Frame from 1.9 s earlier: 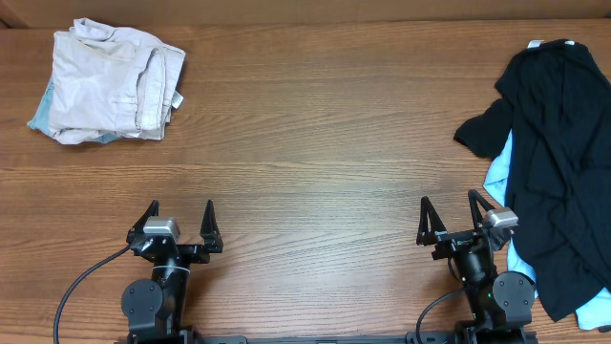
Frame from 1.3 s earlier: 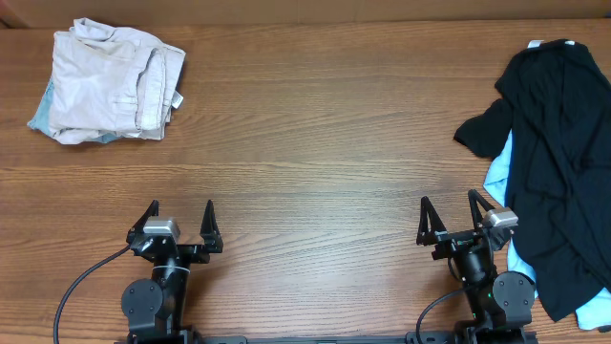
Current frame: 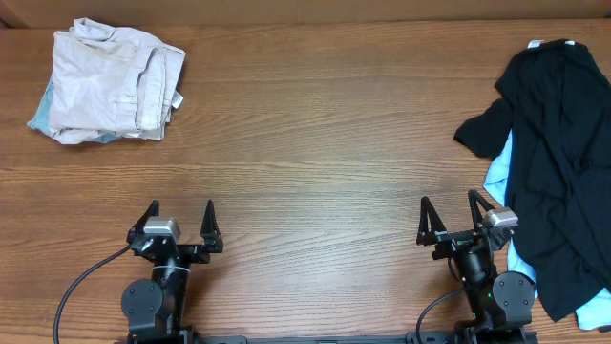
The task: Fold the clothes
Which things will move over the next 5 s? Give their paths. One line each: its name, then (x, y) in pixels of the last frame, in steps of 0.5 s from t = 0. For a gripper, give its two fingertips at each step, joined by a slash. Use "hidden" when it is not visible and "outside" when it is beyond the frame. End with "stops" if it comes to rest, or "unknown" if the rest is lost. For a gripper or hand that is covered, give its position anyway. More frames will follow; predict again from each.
black t-shirt: (560, 175) (560, 175) (560, 175) (560, 175) (560, 175) (560, 175) (560, 175) (542, 173) (500, 170) (452, 171) (384, 188)
robot's left gripper: (159, 203)/(209, 202) (153, 199)/(205, 199) (121, 186)/(185, 185) (114, 141)/(178, 139) (142, 146)/(194, 139) (157, 143)/(203, 136) (159, 140)/(205, 133) (159, 141)/(205, 134) (156, 137)/(203, 130) (118, 117)/(167, 105) (109, 120)/(159, 109)
robot's right gripper: (424, 198)/(469, 192) (430, 196)/(477, 191) (467, 173)/(526, 172) (461, 110)/(521, 115) (485, 105)/(533, 123) (538, 125)/(573, 149) (545, 149)/(570, 165) (551, 156)/(553, 157) (509, 124)/(509, 125) (337, 141)/(338, 140) (250, 238)/(264, 225)

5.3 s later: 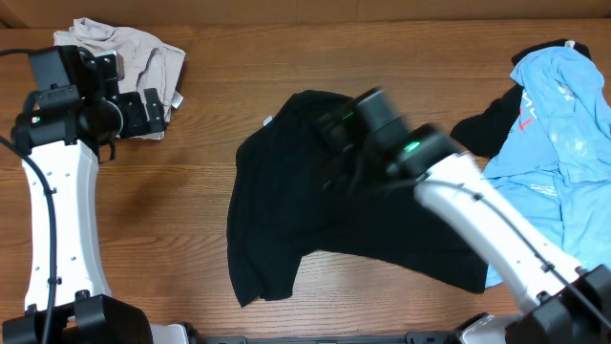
black t-shirt: (344, 199) (345, 198) (353, 190) (361, 182) (372, 178) (372, 180) (372, 180) (371, 180) (322, 179) (286, 179) (279, 180)
robot's left gripper: (114, 119)/(164, 109) (134, 119)/(183, 113) (139, 128)/(187, 120) (141, 124)/(188, 117) (163, 119)/(209, 116) (225, 113)/(267, 126) (286, 143)/(318, 170) (275, 152)/(308, 176) (205, 163)/(246, 171) (147, 196)/(192, 190) (155, 174)/(199, 171)
robot's right gripper: (324, 168)/(350, 164) (379, 169)/(401, 171) (386, 162)/(386, 162) (397, 61)/(397, 61) (436, 64)/(473, 75) (426, 88)/(463, 99) (444, 129)/(489, 142) (446, 129)/(491, 143) (443, 131)/(487, 146) (430, 149)/(465, 164) (427, 156)/(460, 171)

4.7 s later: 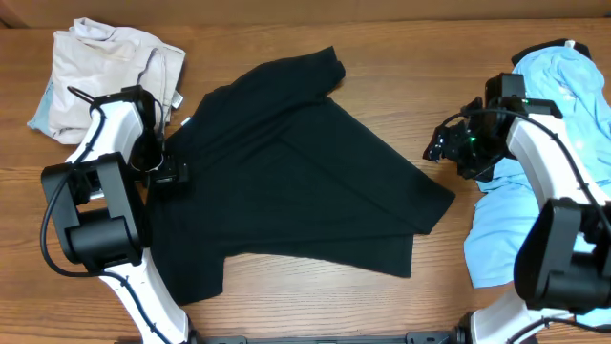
black t-shirt: (279, 180) (279, 180) (279, 180) (279, 180) (279, 180) (279, 180) (279, 180) (293, 175) (305, 169) (311, 165) (311, 165)
robot's left gripper: (138, 198)/(183, 191) (173, 133)/(219, 133) (186, 91)/(233, 95) (189, 91)/(236, 94) (189, 89)/(236, 94) (189, 91)/(236, 95) (189, 92)/(236, 97) (189, 94)/(236, 98) (188, 93)/(235, 97) (138, 72)/(190, 68) (99, 52)/(162, 37)
robot's right gripper: (425, 157)/(459, 171) (436, 163)/(469, 179) (435, 189)/(460, 203) (445, 179)/(450, 182) (457, 136)/(464, 141) (441, 192)/(458, 203) (448, 192)/(449, 192) (464, 122)/(464, 122) (478, 77)/(478, 77) (498, 90)/(518, 104) (531, 114)/(563, 136)

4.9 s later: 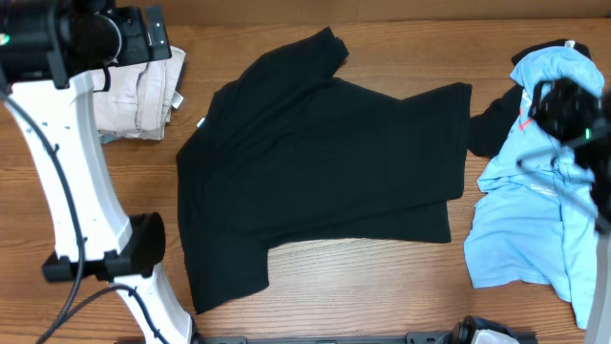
black t-shirt: (311, 165) (311, 165) (311, 165) (311, 165) (311, 165) (311, 165) (311, 165) (320, 158) (322, 155) (322, 155) (332, 143)
robot's left gripper: (102, 51)/(164, 38) (85, 159)/(153, 132) (159, 233)/(200, 199) (187, 284)/(222, 253) (198, 292)/(224, 268) (216, 287)/(237, 271) (234, 290)/(236, 289) (228, 246)/(228, 246) (225, 224)/(225, 224) (224, 221)/(224, 221) (211, 198)/(211, 198)
robot's right gripper: (536, 90)/(567, 110) (499, 171)/(543, 203) (454, 178)/(486, 206) (451, 180)/(482, 208) (456, 180)/(487, 207) (457, 176)/(489, 203) (458, 174)/(489, 200) (440, 194)/(472, 218) (431, 225)/(456, 251) (436, 233)/(446, 245) (442, 242)/(442, 242)

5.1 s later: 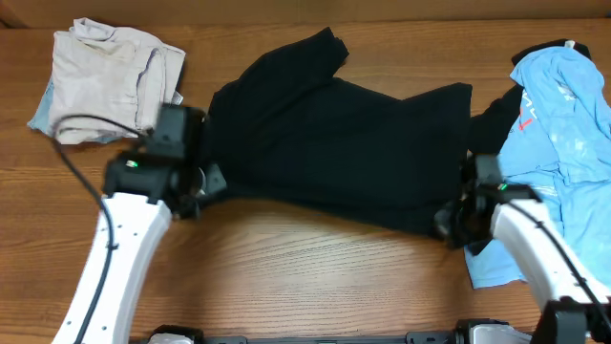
black t-shirt: (334, 140) (334, 115) (330, 132) (324, 146) (320, 155) (320, 154) (320, 154) (321, 154) stops
robot's left gripper: (202, 182)/(202, 182) (185, 139)/(185, 138) (175, 168)/(175, 168) (173, 198)/(173, 198) (198, 153)/(198, 153) (215, 133)/(215, 133) (217, 129)/(218, 128) (210, 153)/(210, 153) (194, 189)/(194, 189) (204, 199)/(205, 199) (213, 158)/(214, 158)
robot's right gripper: (448, 232)/(448, 232) (486, 181)/(486, 182) (492, 204)/(492, 204) (490, 226)/(490, 226) (476, 191)/(476, 191) (461, 173)/(461, 174) (455, 172)/(455, 172) (460, 181)/(460, 181) (484, 221)/(484, 221) (475, 217)/(475, 217) (465, 197)/(465, 197)

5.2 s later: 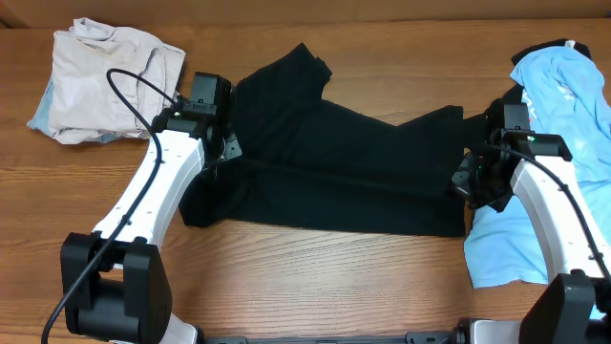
robot's left gripper: (214, 154)/(214, 154) (216, 147)/(219, 146) (210, 149)/(224, 144) (189, 157)/(230, 147) (183, 52)/(238, 53) (243, 29)/(286, 40) (277, 51)/(314, 64) (282, 57)/(316, 68) (293, 69)/(297, 70) (271, 51)/(271, 51) (266, 40)/(266, 41)
robot's right gripper: (465, 194)/(465, 194) (465, 189)/(465, 189) (466, 179)/(468, 181) (450, 164)/(480, 183) (458, 104)/(496, 122) (455, 99)/(493, 113) (453, 104)/(492, 118) (448, 111)/(485, 124) (447, 111)/(484, 124) (452, 83)/(481, 93) (440, 97)/(460, 103)

